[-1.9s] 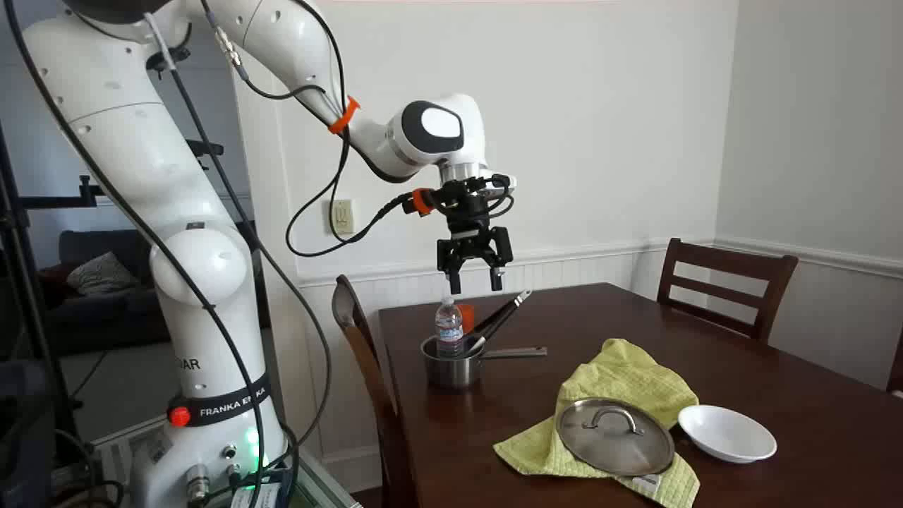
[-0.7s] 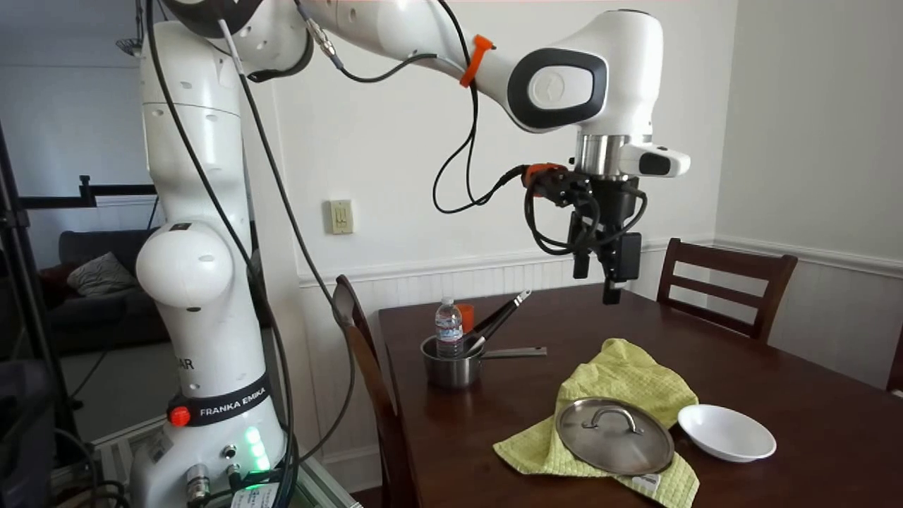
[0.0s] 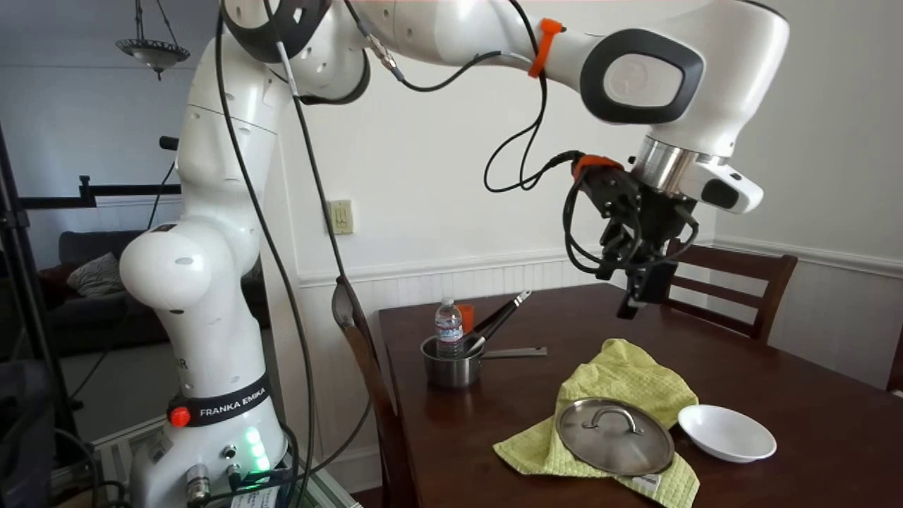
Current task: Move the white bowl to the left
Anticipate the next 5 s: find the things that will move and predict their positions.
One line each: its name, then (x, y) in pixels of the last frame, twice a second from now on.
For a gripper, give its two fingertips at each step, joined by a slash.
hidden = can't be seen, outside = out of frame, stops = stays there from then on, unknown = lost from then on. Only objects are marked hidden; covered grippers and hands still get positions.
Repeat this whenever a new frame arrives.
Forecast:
gripper: (624, 318)/(604, 283) (712, 346)/(682, 311) (759, 332)/(722, 299) (759, 332)/(723, 299) (774, 354)/(727, 315) (730, 409)/(692, 359) (720, 423)/(688, 369) (751, 449)/(726, 390) (749, 466)/(736, 422) (742, 465)/(732, 424) (736, 470)/(730, 443)

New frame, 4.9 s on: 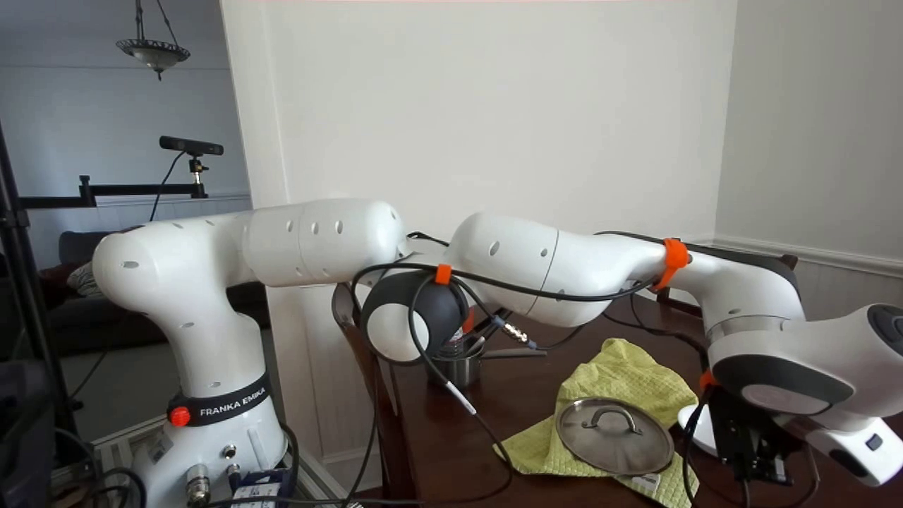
white bowl: (727, 433) (727, 433) (734, 419) (710, 363) (627, 325) (601, 319) (580, 300) (520, 269) (483, 275) (460, 279) (433, 284)
gripper: (737, 472)/(730, 441) (735, 466)/(733, 460) (755, 437)/(754, 433) (739, 382)/(736, 378) (646, 337)/(644, 334) (626, 334)/(624, 332) (603, 307)/(601, 305) (540, 269)/(538, 268) (491, 273)/(489, 272) (486, 278)/(484, 277) (456, 281)/(454, 280)

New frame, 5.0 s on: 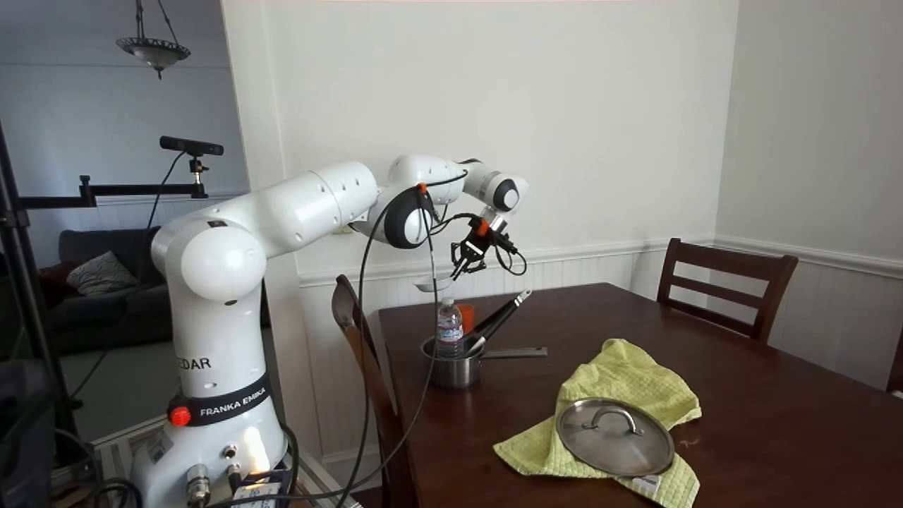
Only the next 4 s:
white bowl: (433, 284) (423, 301) (429, 307) (430, 308) (426, 313) (421, 319) (417, 325) (421, 327) (425, 328)
orange cup: (463, 319) (463, 319) (463, 319) (463, 319) (463, 319) (463, 319) (464, 319) (473, 324) (482, 328)
gripper: (456, 281)/(454, 280) (439, 300)/(437, 299) (451, 303)/(449, 303) (453, 303)/(452, 302) (443, 308)/(441, 308) (431, 314)/(429, 314) (438, 319)/(436, 318) (455, 320)/(443, 316) (459, 317)/(437, 309)

